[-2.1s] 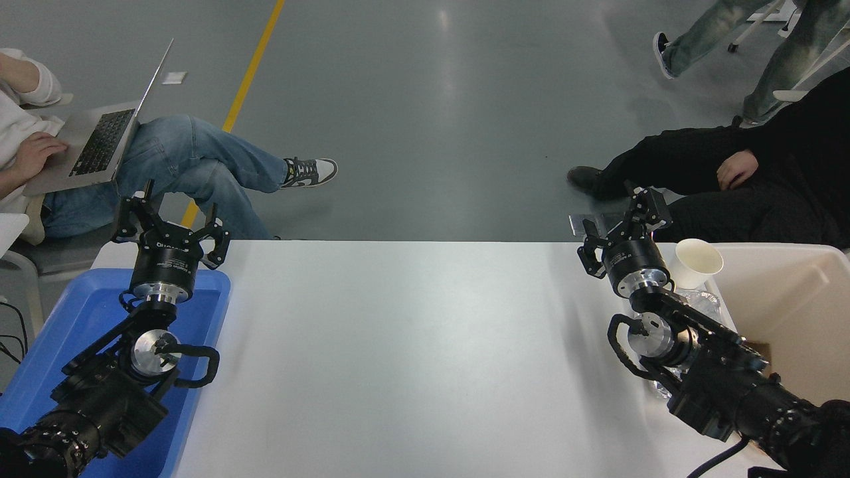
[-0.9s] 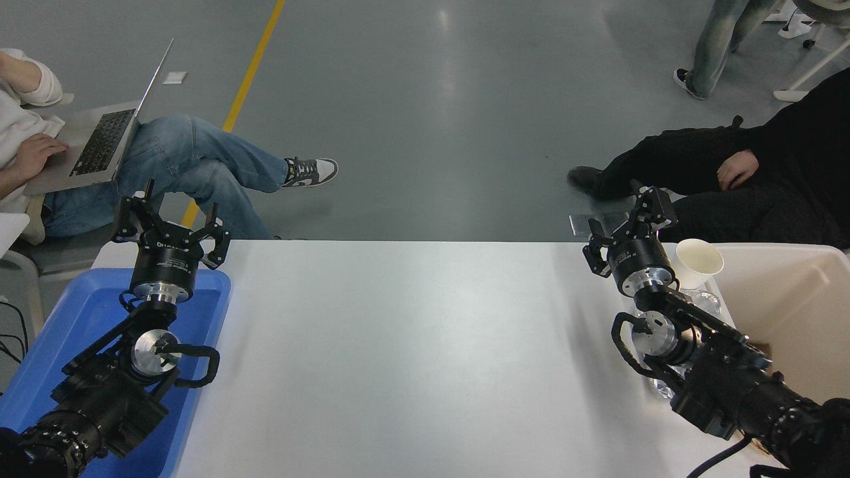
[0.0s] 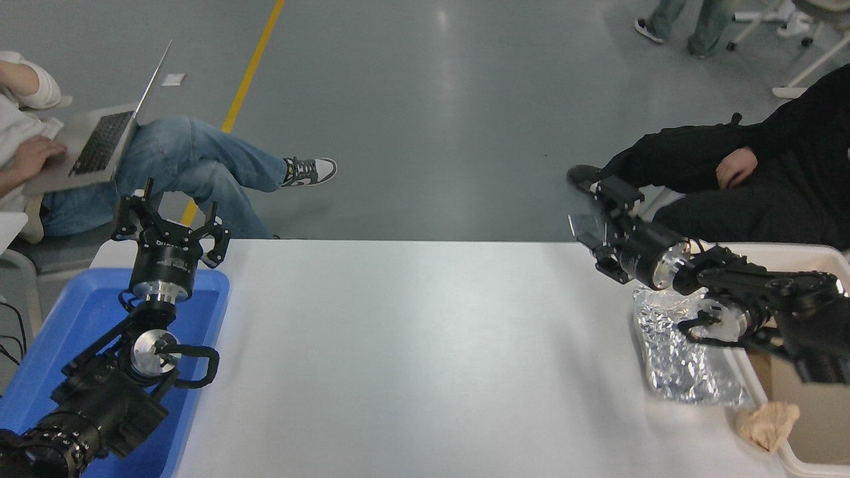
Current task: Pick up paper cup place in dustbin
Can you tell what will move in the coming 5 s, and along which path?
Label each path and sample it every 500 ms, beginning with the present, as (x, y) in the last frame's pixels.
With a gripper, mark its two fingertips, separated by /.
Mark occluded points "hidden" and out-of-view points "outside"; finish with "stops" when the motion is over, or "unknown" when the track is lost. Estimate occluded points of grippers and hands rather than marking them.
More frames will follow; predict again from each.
robot's right gripper: (571, 196)/(582, 240) (572, 242)/(619, 271) (642, 229)/(720, 235) (671, 234)/(756, 235) (688, 233)/(775, 237) (710, 225)/(784, 234) (727, 247)/(789, 270) (717, 242)/(770, 271) (705, 240)/(752, 271) (700, 259)/(724, 276) (711, 271)/(711, 271)

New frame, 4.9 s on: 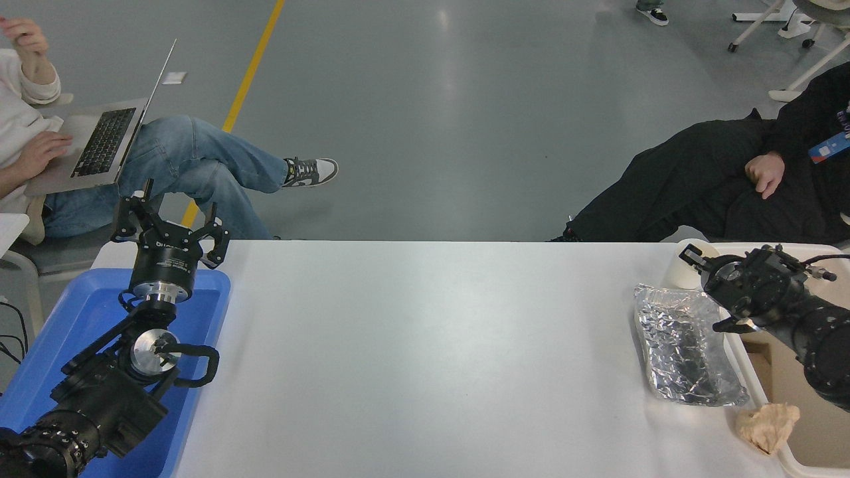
white paper cup: (692, 264) (685, 267) (684, 251) (691, 220) (691, 185) (722, 174) (809, 207) hidden (845, 345) (843, 345) hidden
robot's right gripper: (709, 268)/(713, 271) (707, 279)/(707, 279) (713, 253)/(713, 253) (733, 217)/(733, 217) (732, 171)/(732, 171) (767, 147)/(767, 147) outside outside outside outside (845, 302)/outside

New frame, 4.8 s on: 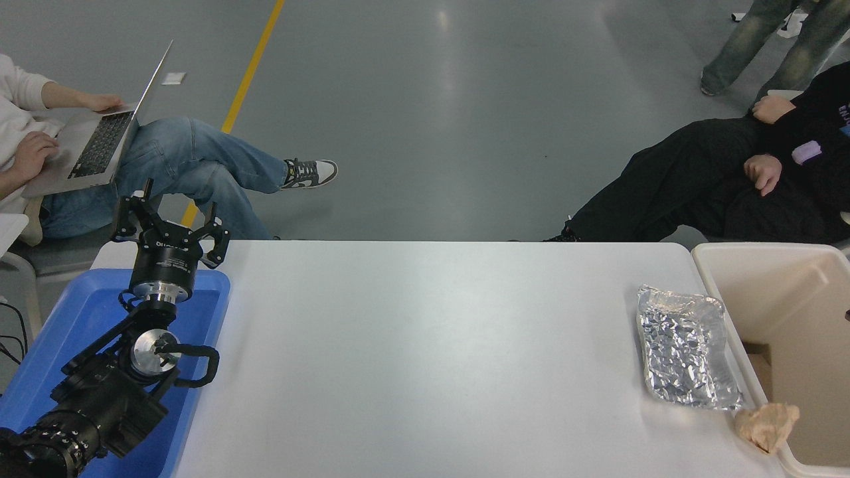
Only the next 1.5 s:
robot's right gripper: outside (817, 282)/outside (718, 256)/(792, 275) (638, 253)/(713, 258)

